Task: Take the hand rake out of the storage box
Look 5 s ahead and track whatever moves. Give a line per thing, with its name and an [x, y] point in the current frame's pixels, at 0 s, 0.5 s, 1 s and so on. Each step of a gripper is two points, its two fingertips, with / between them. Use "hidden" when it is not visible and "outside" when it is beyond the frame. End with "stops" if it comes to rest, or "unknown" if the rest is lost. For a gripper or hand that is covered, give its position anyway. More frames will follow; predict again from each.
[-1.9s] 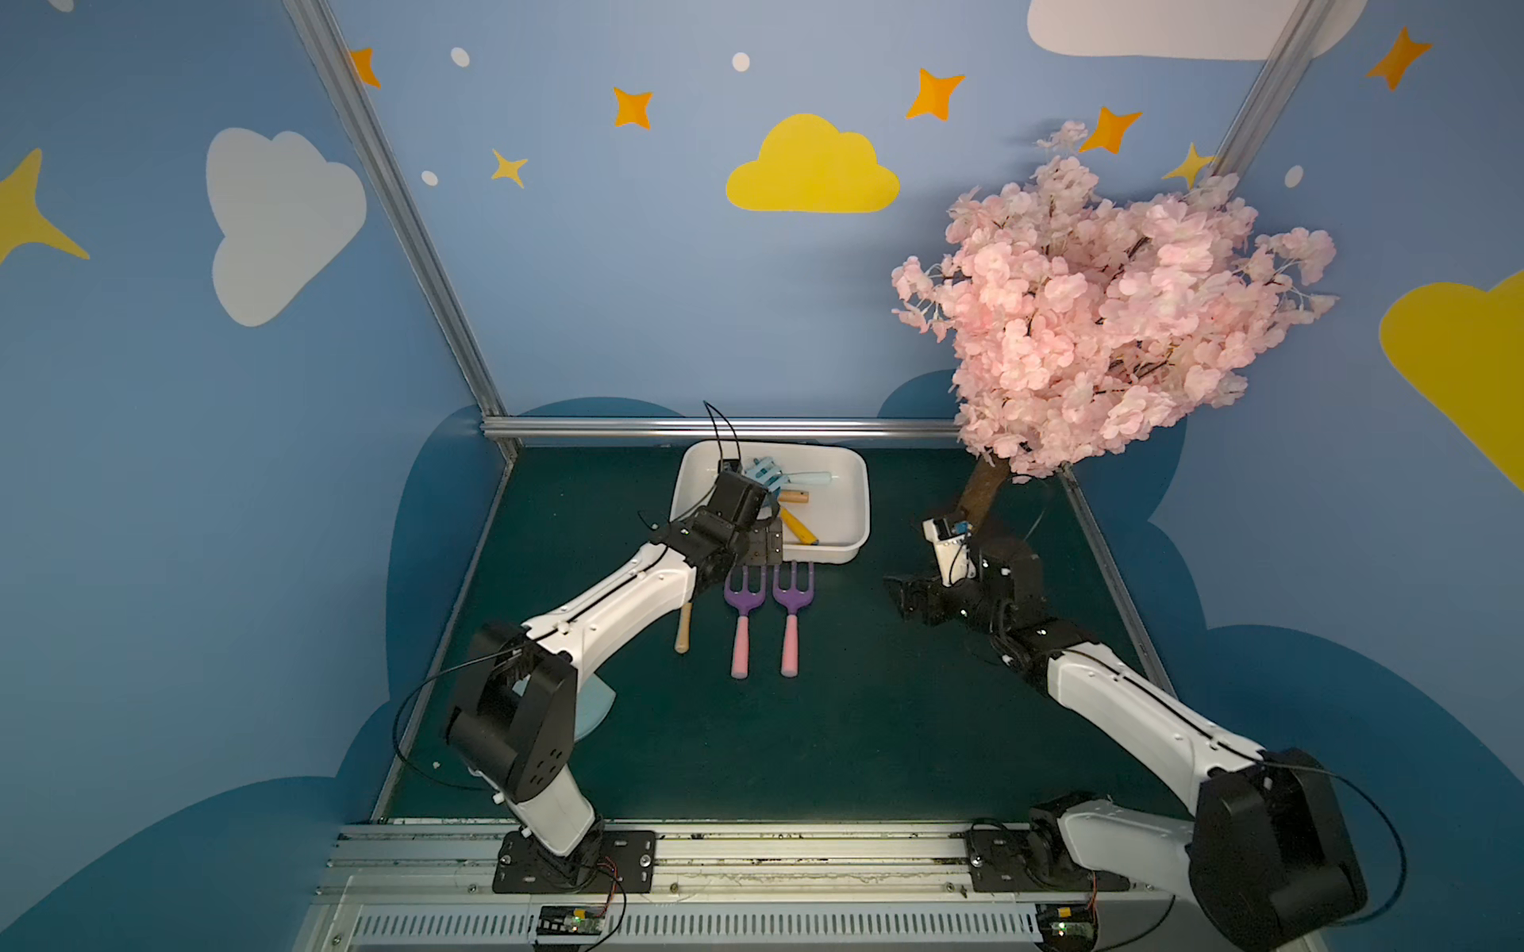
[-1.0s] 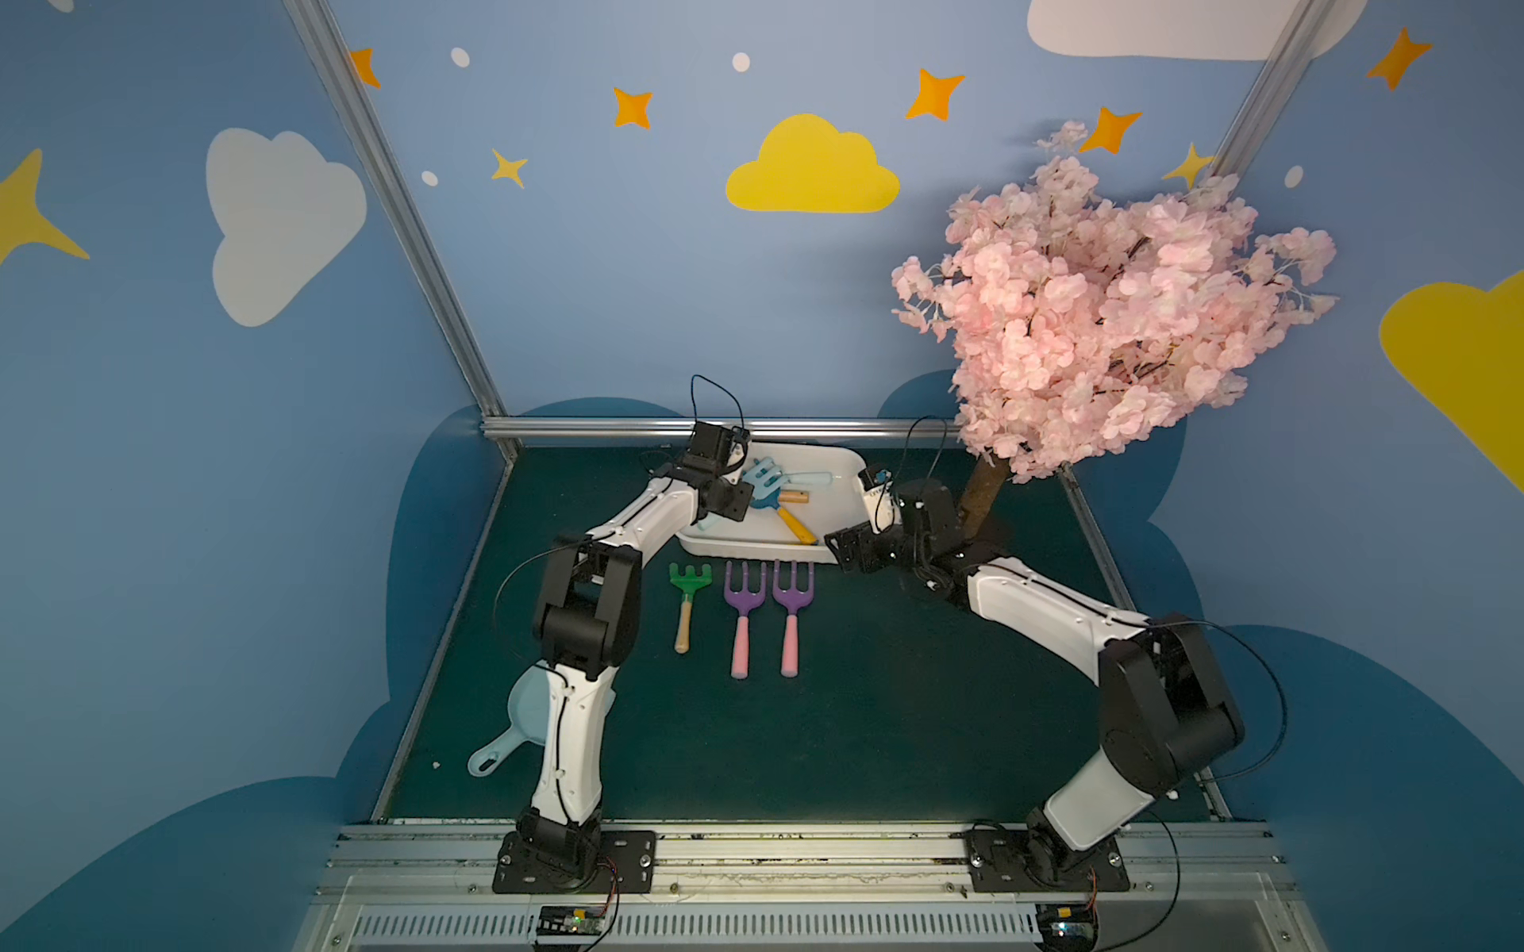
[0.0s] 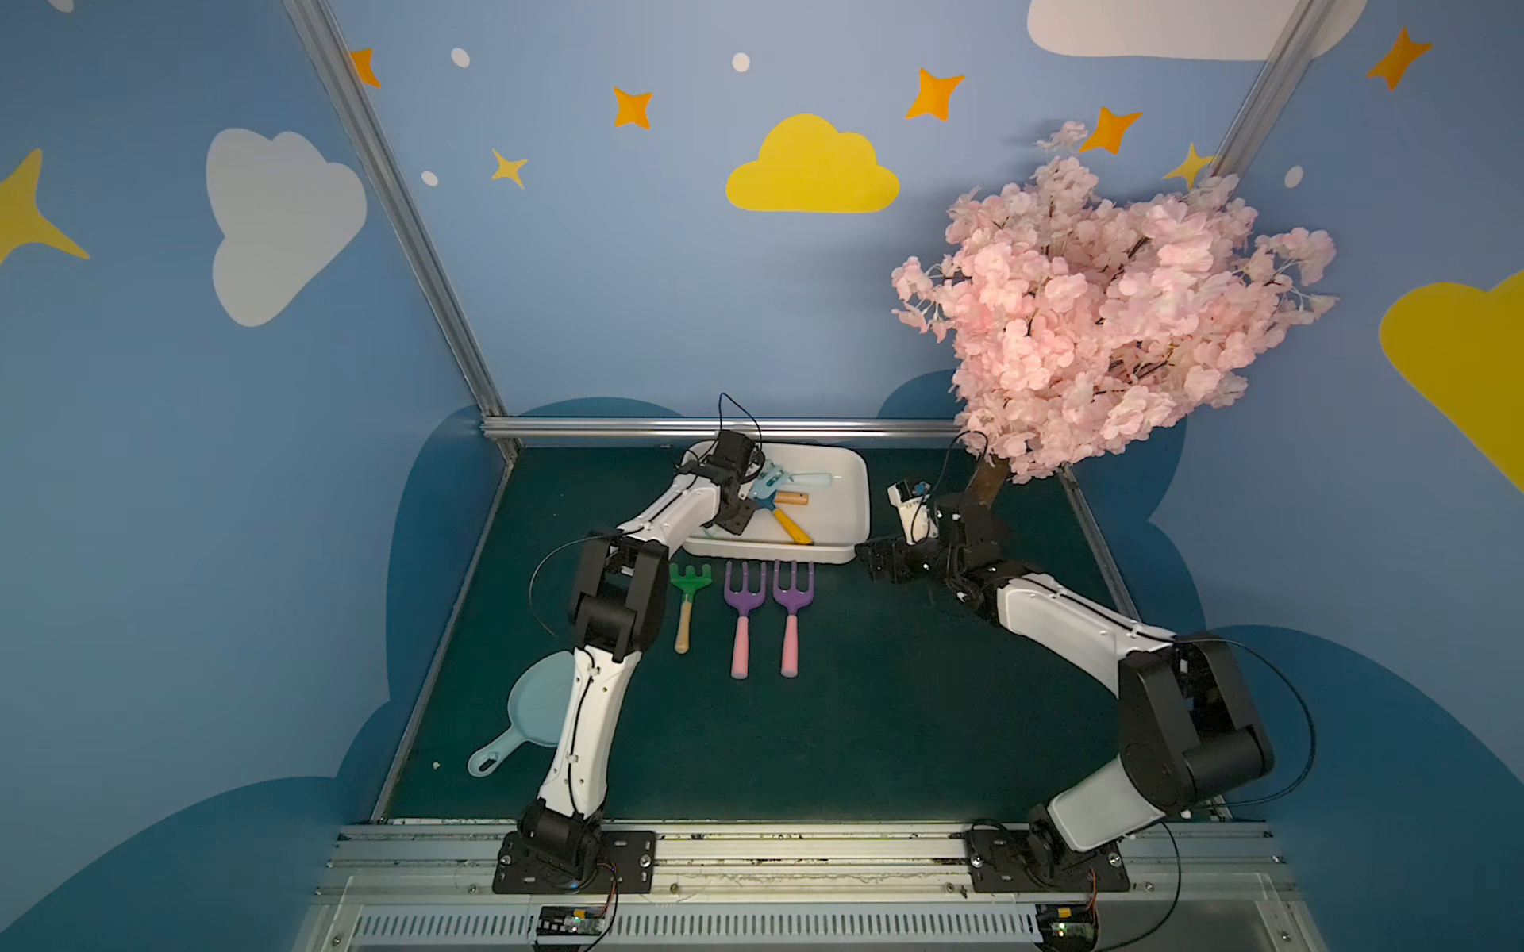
light blue hand fork: [748, 495] [746, 495] [749, 497] [792, 473] [850, 480] [864, 493] [866, 506] [863, 513] [885, 548] [871, 614] [859, 632]
left gripper: [736, 533]/[753, 509] [732, 526]/[746, 508] [739, 528]/[751, 513] [792, 507]/[794, 497] [849, 521]/[849, 512] [862, 532]/[862, 521] [863, 539]/[863, 526] [854, 548]/[854, 528] [790, 540]/[797, 515] [751, 553]/[763, 521] [743, 559]/[757, 526]
right gripper: [874, 578]/[869, 547] [866, 580]/[859, 549] [865, 573]/[858, 544] [862, 581]/[846, 552] [875, 549]/[868, 524] [871, 532]/[867, 511] [861, 524]/[859, 506] [856, 528]/[854, 515] [883, 561]/[889, 551] [866, 616]/[881, 613] [852, 632]/[869, 630]

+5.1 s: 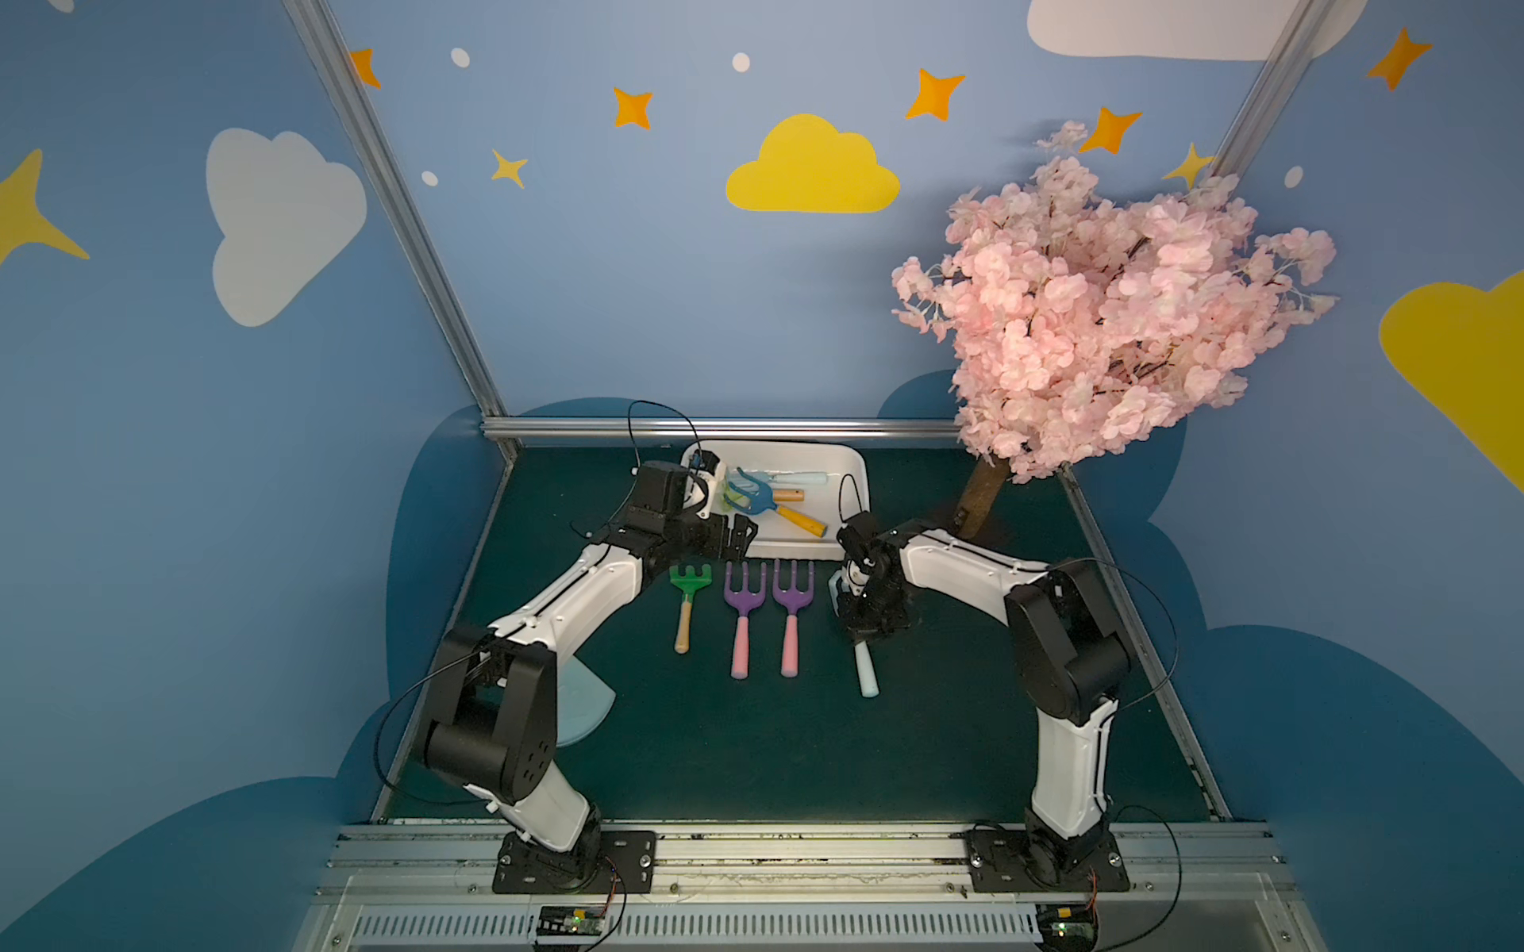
left gripper: [743, 559]/[757, 526] [741, 559]/[755, 526] [745, 549]/[757, 516] [754, 525]/[764, 497] [754, 516]/[764, 494] [746, 508]/[755, 491] [743, 505]/[753, 493] [743, 509]/[755, 495] [753, 488]/[767, 471] [741, 502]/[757, 488] [740, 508]/[756, 492]
right gripper: [850, 633]/[867, 631] [848, 635]/[864, 633] [845, 631]/[863, 628] [849, 615]/[862, 604] [868, 604]/[868, 578] [871, 611]/[874, 585] [874, 612]/[876, 585] [872, 609]/[874, 583] [860, 588]/[850, 562] stops

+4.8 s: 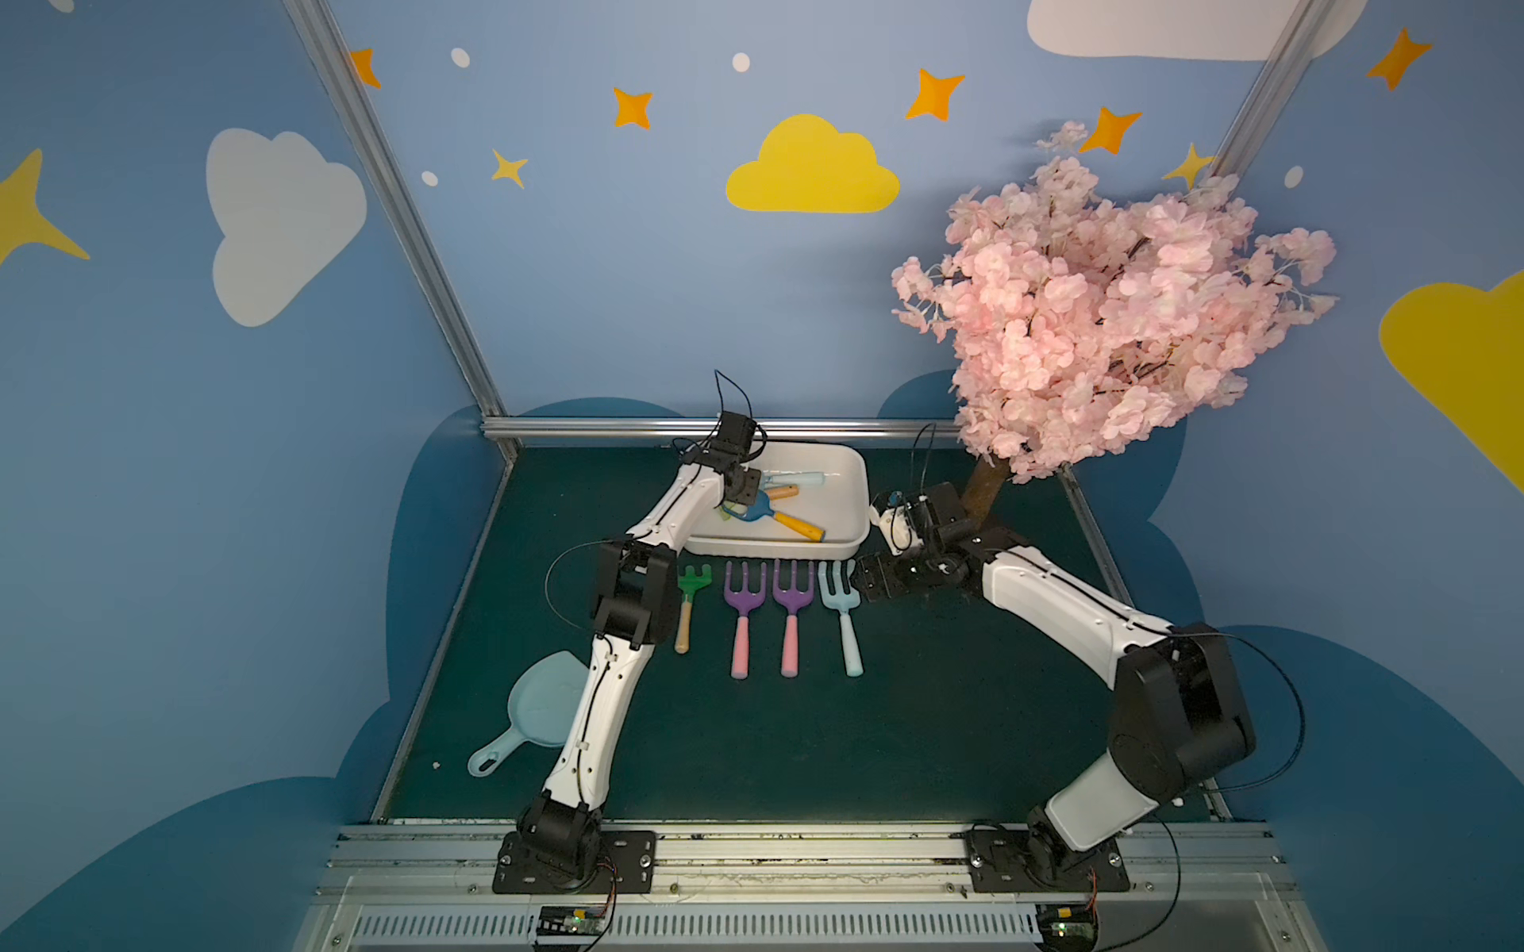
blue rake with yellow handle: [776, 512] [776, 514] [776, 514] [778, 515] [781, 516] [822, 581] [819, 588] [853, 607] [887, 626] [902, 636] [906, 641]
left gripper: [741, 507]/[757, 490] [738, 509]/[755, 495] [743, 504]/[755, 493] [741, 503]/[749, 494] [734, 505]/[741, 495] [783, 559]/[791, 550] [783, 564]/[791, 555] [792, 581]/[801, 563] [801, 598]/[810, 572] [829, 617]/[840, 590] [870, 639]/[884, 613]
right gripper: [864, 597]/[855, 571] [864, 600]/[855, 574] [866, 600]/[857, 574] [859, 603]/[847, 577] [845, 609]/[829, 583] [848, 626]/[833, 600] [843, 626]/[833, 609] [867, 639]/[866, 626] [891, 652]/[899, 643] [915, 657]/[926, 645] [940, 657]/[949, 636]

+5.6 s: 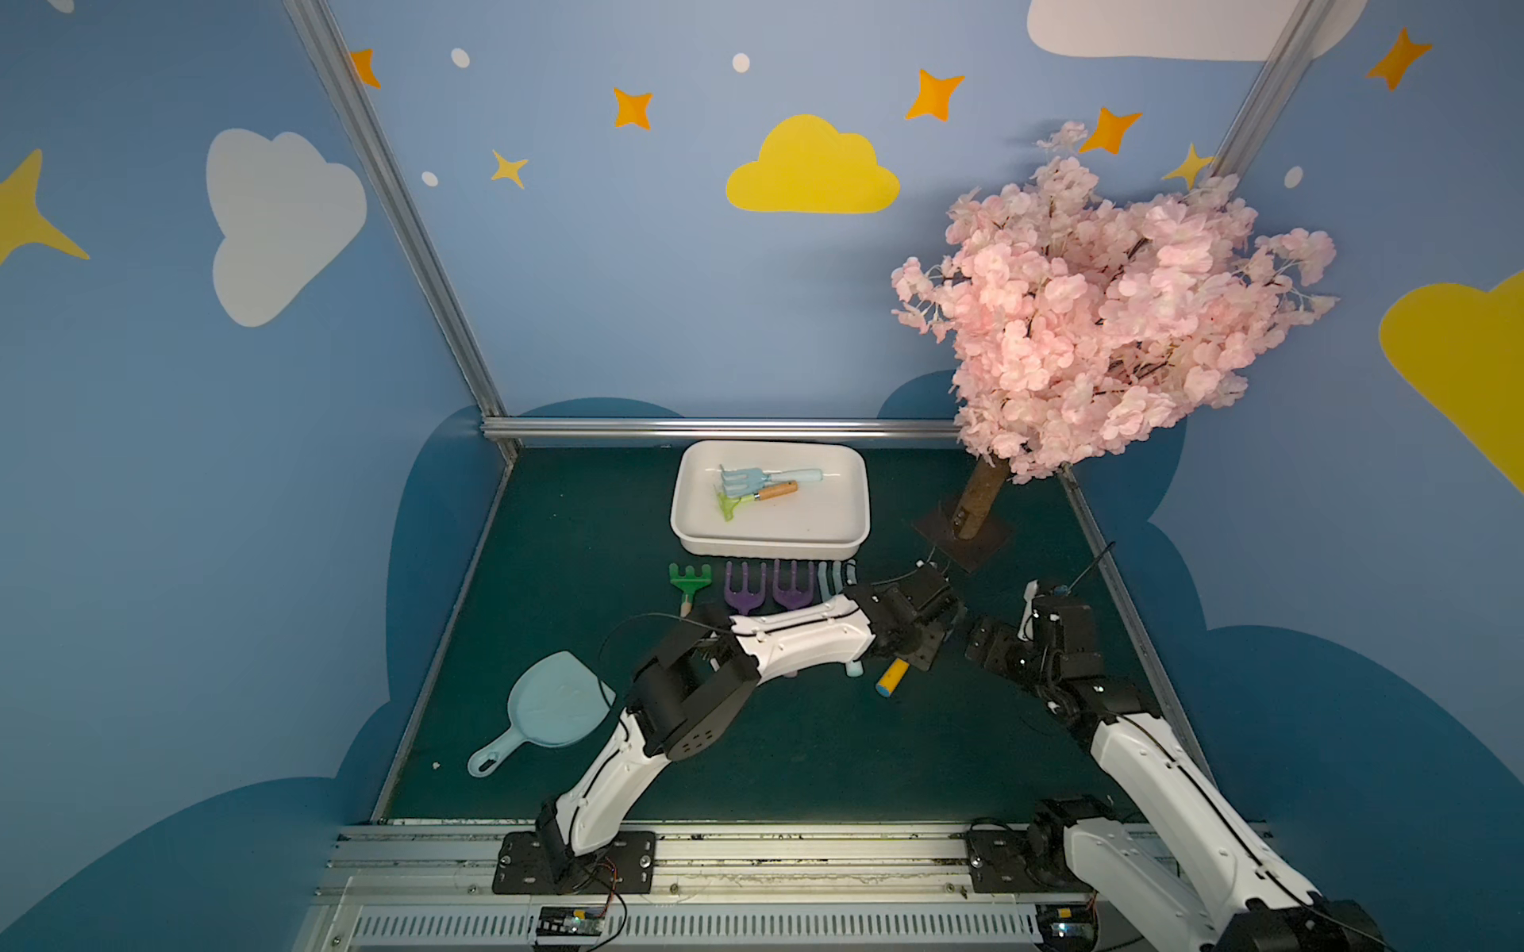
blue rake with yellow handle: [910, 647] [911, 649] [913, 651] [904, 650] [877, 645] [765, 673] [692, 704] stops
left gripper: [919, 664]/[936, 640] [919, 674]/[936, 652] [919, 684]/[936, 664] [904, 692]/[920, 673] [865, 696]/[880, 679] [750, 730]/[766, 724] [678, 758]/[696, 758] [673, 759]/[697, 759] [693, 687]/[718, 684] [735, 544]/[754, 535] [731, 526]/[749, 518]
right gripper: [969, 657]/[976, 626] [976, 660]/[982, 628] [982, 662]/[987, 630] [985, 663]/[991, 630] [982, 660]/[991, 629] [977, 654]/[986, 623] [974, 650]/[983, 619] [974, 649]/[983, 618] [962, 645]/[969, 614] [938, 640]/[941, 609] [940, 639]/[942, 606]

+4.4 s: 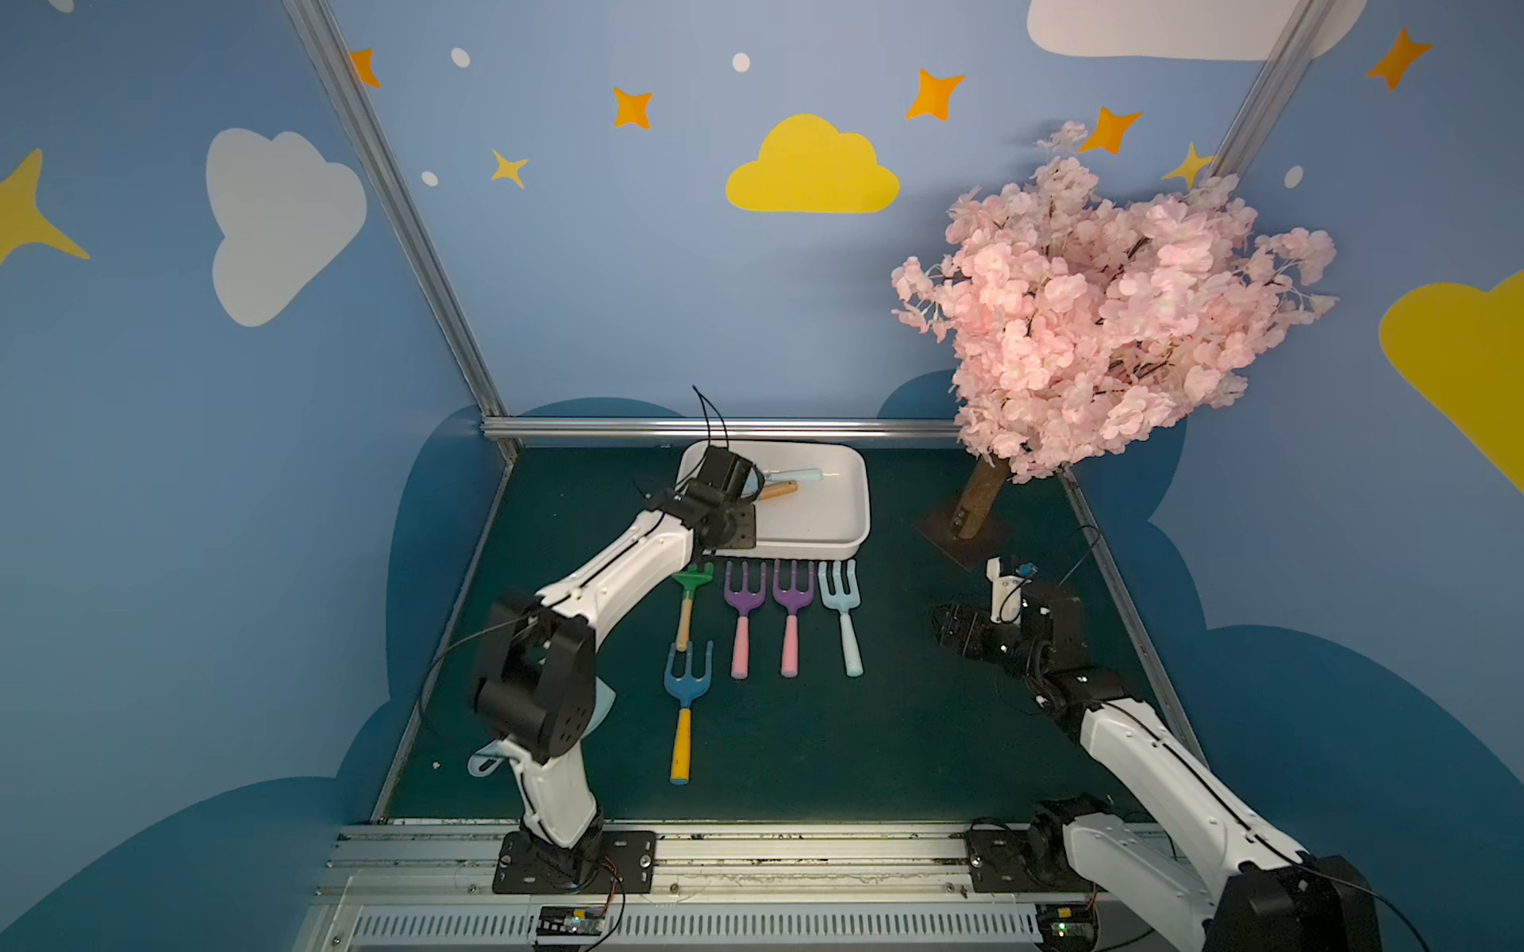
lime rake with wooden handle: [757, 497] [762, 500] [767, 502] [779, 483] [778, 551] [768, 676] [754, 737] stops
left gripper: [736, 547]/[755, 538] [732, 530]/[750, 521] [729, 512]/[745, 505] [737, 488]/[749, 479] [741, 541]/[751, 532] [742, 646]/[752, 636] [739, 698]/[750, 688] [734, 702]/[748, 693] [729, 707]/[761, 695] [749, 720]/[773, 686] [728, 668]/[754, 663]
right gripper: [938, 640]/[941, 609] [939, 639]/[942, 607] [941, 638]/[943, 605] [920, 619]/[916, 584] [923, 617]/[918, 582] [941, 627]/[941, 593] stops

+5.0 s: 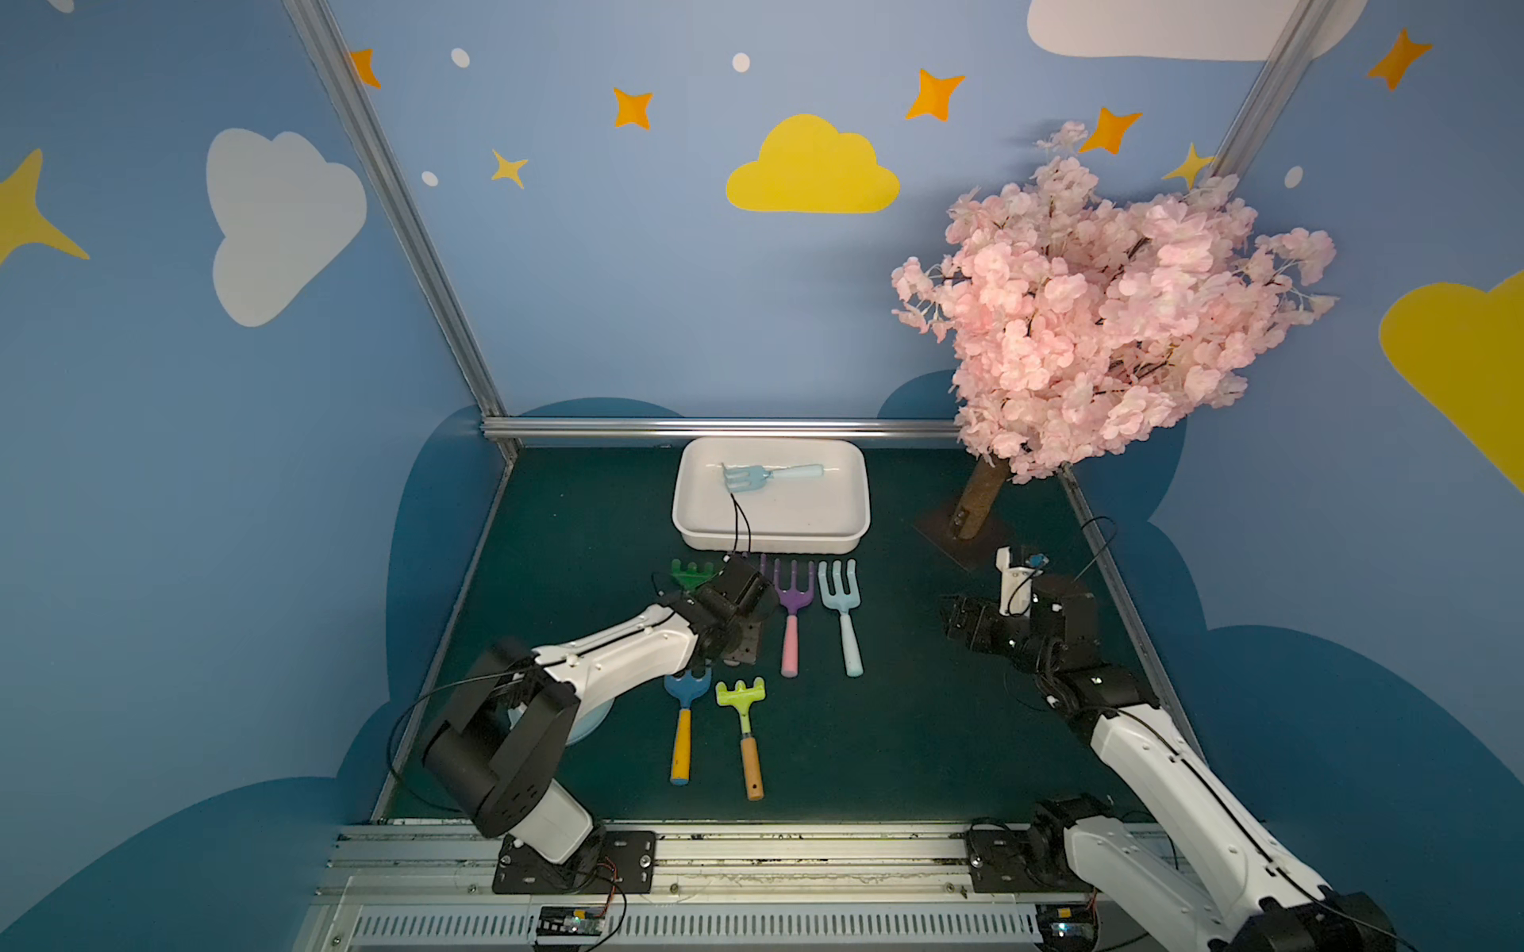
left gripper: [726, 664]/[753, 662] [729, 666]/[764, 664] [728, 669]/[762, 667] [727, 742]/[760, 737] [740, 761]/[771, 761] [736, 759]/[767, 759] [736, 755]/[767, 755] [748, 649]/[779, 647] [734, 533]/[760, 528] [738, 507]/[764, 500] [734, 500]/[753, 493]

